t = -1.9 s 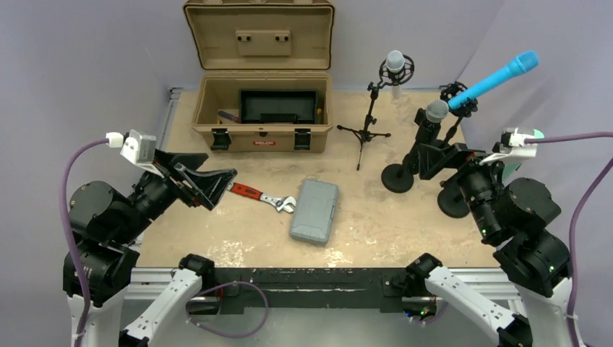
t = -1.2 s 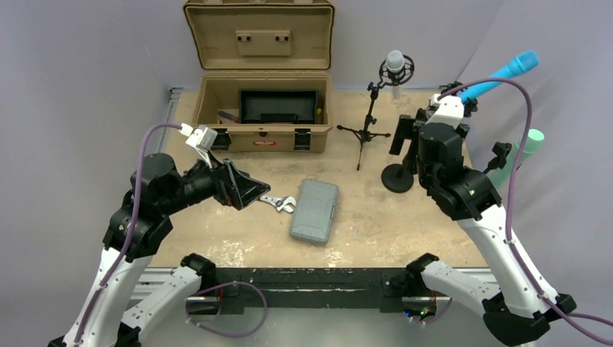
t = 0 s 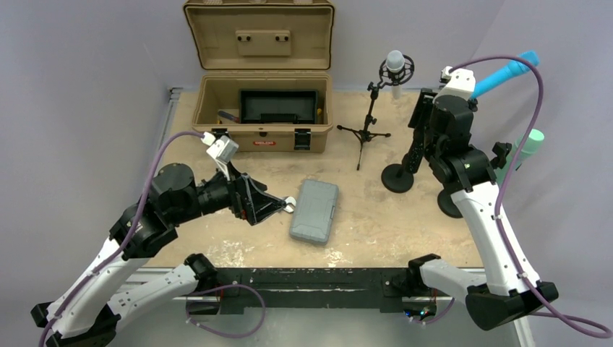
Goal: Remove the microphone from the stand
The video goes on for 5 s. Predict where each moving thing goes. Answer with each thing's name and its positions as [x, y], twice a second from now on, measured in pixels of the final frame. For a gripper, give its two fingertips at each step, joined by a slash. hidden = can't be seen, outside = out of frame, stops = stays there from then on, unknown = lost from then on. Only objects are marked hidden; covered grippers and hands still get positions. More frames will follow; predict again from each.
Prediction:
black microphone with silver head: [422, 139] [409, 144] [392, 157] [380, 181] [379, 184] [379, 184] [378, 184] [377, 185] [377, 186] [377, 185] [379, 177]
black round-base stand with ring clip: [405, 158] [392, 157] [373, 168] [357, 201] [357, 202] [357, 202] [357, 203] [357, 204] [357, 205] [357, 204] [367, 197]
robot's left gripper: [267, 187]/[286, 202] [270, 186]/[289, 201] [293, 189]/[308, 205] [317, 172]/[330, 195] [349, 163]/[355, 194] [361, 161]/[358, 192] [366, 165]/[363, 190] [364, 169]/[364, 183] [364, 172]/[364, 187] [361, 172]/[363, 187] [362, 165]/[364, 179]
robot's right gripper: [420, 108]/[439, 111] [406, 116]/[425, 115] [381, 145]/[396, 136] [371, 169]/[382, 156] [369, 172]/[380, 159] [369, 173]/[379, 160] [368, 173]/[379, 160] [369, 173]/[380, 159] [373, 178]/[383, 164] [366, 175]/[376, 161] [362, 165]/[371, 150]

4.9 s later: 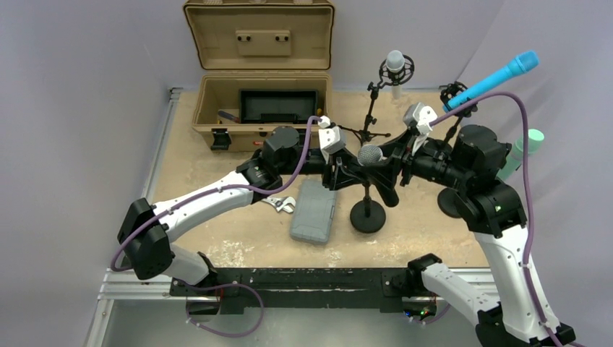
black microphone with silver head: [378, 174] [381, 192] [380, 190] [379, 189] [379, 187] [377, 171] [374, 155] [371, 156] [369, 164] [375, 171] [375, 170]
black round-base stand with ring clip: [368, 196] [364, 207] [365, 206] [365, 207] [364, 211] [363, 208] [367, 201] [369, 202] [366, 207] [363, 198] [363, 198]
robot's left gripper: [362, 165]/[364, 180] [351, 176]/[357, 203] [357, 172]/[358, 200] [364, 177]/[362, 202] [363, 185]/[363, 193] [362, 178]/[363, 192] [363, 168]/[365, 183] [363, 174]/[364, 189] [359, 176]/[361, 192] [354, 174]/[359, 203] [360, 167]/[365, 196]
robot's right gripper: [362, 165]/[371, 150] [369, 185]/[378, 168] [367, 183]/[376, 167] [366, 183]/[375, 167] [366, 182]/[374, 166] [366, 163]/[375, 146] [365, 138]/[373, 122] [354, 157]/[358, 138] [354, 158]/[359, 139] [365, 169]/[372, 149] [363, 167]/[370, 147]

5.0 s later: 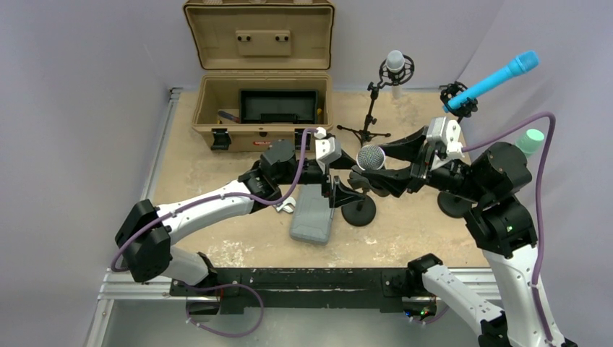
black microphone with silver head: [374, 170] [374, 170] [374, 163] [375, 146] [375, 138] [373, 141] [371, 145] [389, 147] [396, 156] [383, 163] [380, 166]
black round-base stand with ring clip: [363, 197] [363, 197] [367, 204] [366, 202] [364, 202] [362, 203] [361, 205] [365, 202] [379, 197] [379, 200] [373, 201]
robot's left gripper: [361, 167]/[365, 196] [365, 174]/[368, 189] [362, 178]/[364, 190] [361, 174]/[364, 188] [362, 171]/[365, 186] [359, 177]/[361, 191] [357, 173]/[360, 185] [355, 170]/[359, 181] [341, 181]/[350, 205] [358, 166]/[364, 197] [371, 167]/[373, 197]
robot's right gripper: [363, 167]/[370, 147] [363, 167]/[370, 147] [361, 157]/[368, 137] [358, 126]/[366, 110] [358, 126]/[366, 109] [351, 137]/[355, 119] [358, 124]/[367, 110] [374, 110]/[385, 102] [384, 144]/[396, 125] [368, 156]/[376, 136] [366, 159]/[373, 138]

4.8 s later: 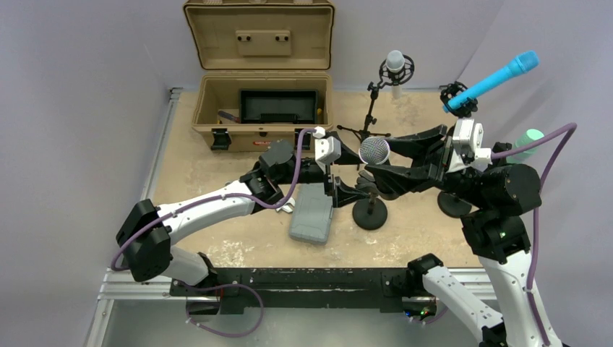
black microphone with silver head: [380, 166] [379, 165] [378, 164] [375, 162] [378, 167] [381, 172] [381, 169] [378, 153] [391, 123] [401, 138] [394, 178]
black round-base stand with ring clip: [374, 201] [372, 201] [370, 200] [368, 205] [365, 209] [363, 209] [363, 209] [367, 208] [369, 208] [364, 206] [359, 203]
robot's left gripper: [366, 162]/[370, 194] [372, 173]/[373, 197] [372, 177]/[373, 192] [368, 178]/[370, 194] [359, 178]/[364, 204] [364, 175]/[369, 203] [371, 177]/[375, 200] [370, 184]/[372, 196] [363, 180]/[367, 194] [353, 176]/[360, 190] [352, 175]/[360, 189]
robot's right gripper: [367, 160]/[374, 139] [365, 159]/[372, 138] [365, 158]/[372, 138] [363, 155]/[368, 135] [370, 166]/[376, 145] [371, 163]/[378, 143] [370, 163]/[378, 142] [366, 156]/[374, 136] [376, 109]/[385, 93] [440, 86]/[461, 82] [387, 146]/[402, 148]

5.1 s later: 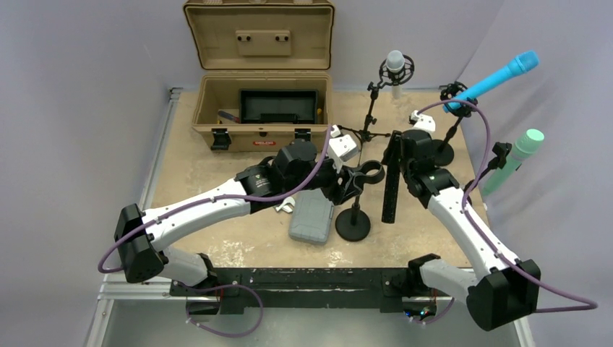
black microphone with silver head: [392, 183] [385, 191] [386, 197] [390, 199] [393, 201] stops
black round-base stand with ring clip: [357, 202] [357, 206] [357, 206] [357, 206] [357, 206] [357, 206] [357, 207] [357, 208] [355, 215] stops
robot's left gripper: [350, 173]/[361, 190] [336, 168]/[353, 189] [295, 191]/[313, 209] [283, 202]/[301, 219] [304, 202]/[321, 219] [319, 180]/[336, 184] [343, 178]/[358, 177] [348, 182]/[358, 182] [338, 203]/[351, 203] [301, 184]/[321, 195] [266, 193]/[287, 207]
robot's right gripper: [387, 152]/[401, 156] [380, 162]/[393, 166] [378, 170]/[393, 174] [374, 164]/[400, 170] [401, 134]/[429, 142] [370, 172]/[388, 169] [366, 179]/[379, 177] [363, 186]/[374, 183] [358, 198]/[371, 198] [372, 155]/[395, 155] [384, 93]/[411, 98]

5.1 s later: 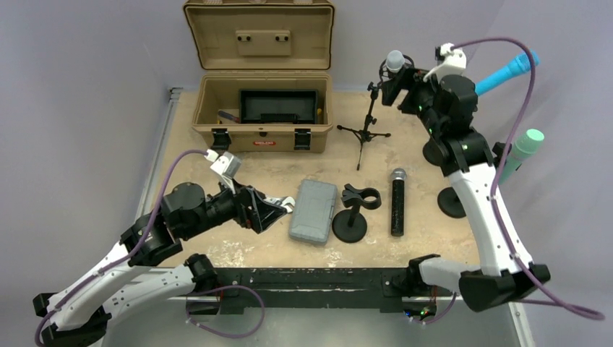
white microphone: [396, 74] [396, 74] hidden hidden hidden [398, 55] [403, 120] [393, 182] [383, 211] [379, 205] [381, 212]
robot's left gripper: [265, 195]/[286, 209] [241, 209]/[258, 226] [235, 215]/[252, 232] [241, 212]/[258, 229] [245, 211]/[263, 226] [251, 210]/[268, 224] [258, 209]/[275, 224] [268, 209]/[285, 223] [270, 210]/[286, 224] [263, 212]/[278, 227] [260, 213]/[275, 227]
robot's right gripper: [384, 84]/[412, 88] [383, 53]/[412, 57] [386, 58]/[403, 60] [381, 57]/[397, 56] [384, 36]/[402, 35] [393, 15]/[414, 14] [406, 101]/[424, 99] [389, 166]/[404, 167] [375, 182]/[389, 184] [372, 172]/[385, 174] [375, 181]/[388, 183]

